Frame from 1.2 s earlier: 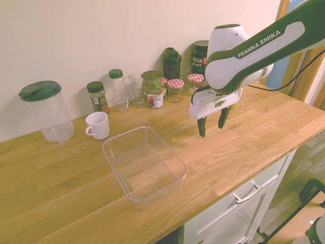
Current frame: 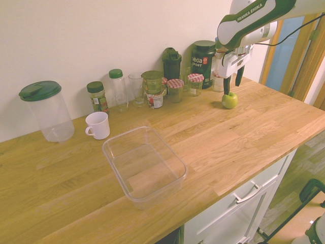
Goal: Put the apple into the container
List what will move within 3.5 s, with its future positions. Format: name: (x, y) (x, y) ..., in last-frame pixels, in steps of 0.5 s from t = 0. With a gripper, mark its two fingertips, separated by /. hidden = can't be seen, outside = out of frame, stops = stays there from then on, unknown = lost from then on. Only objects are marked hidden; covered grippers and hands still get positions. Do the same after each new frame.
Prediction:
green apple: (230, 101) (230, 101) (230, 101) (210, 98) (191, 95) (161, 124) (147, 148) (144, 157)
robot gripper: (227, 95)/(237, 86) (224, 101)/(234, 93) (224, 108)/(234, 99) (204, 106)/(215, 95) (185, 103)/(197, 92) (152, 135)/(167, 120) (139, 159)/(153, 144) (136, 166)/(151, 150)

